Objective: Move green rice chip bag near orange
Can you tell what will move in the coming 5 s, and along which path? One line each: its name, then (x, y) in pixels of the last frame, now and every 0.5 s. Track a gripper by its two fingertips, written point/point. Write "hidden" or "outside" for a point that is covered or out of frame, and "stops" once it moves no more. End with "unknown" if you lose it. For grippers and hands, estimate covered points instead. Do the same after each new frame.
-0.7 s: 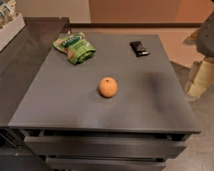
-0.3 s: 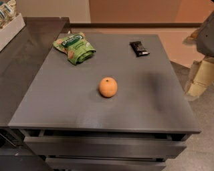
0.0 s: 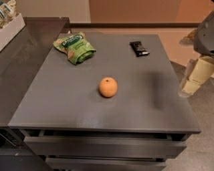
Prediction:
robot gripper with cream fingers: (183, 95)/(181, 42) (166, 85)/(168, 38) (149, 76)/(153, 35) (131, 69)/(138, 32) (117, 63)/(126, 30) (111, 63)/(119, 31) (105, 62)/(112, 32) (98, 62)/(105, 33) (92, 63)/(100, 35) (86, 63)/(95, 36) (83, 62)/(92, 38)

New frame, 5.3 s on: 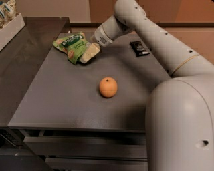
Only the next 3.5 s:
green rice chip bag: (75, 48) (73, 47) (76, 48) (82, 50) (88, 53) (93, 56) (95, 59) (96, 60)
robot gripper with cream fingers: (82, 61)/(89, 41) (81, 57)/(84, 51) (83, 54)/(84, 51) (90, 54)/(91, 51) (97, 57)/(98, 53) (102, 61)/(103, 57) (105, 65)/(106, 61) (106, 67)/(107, 63)

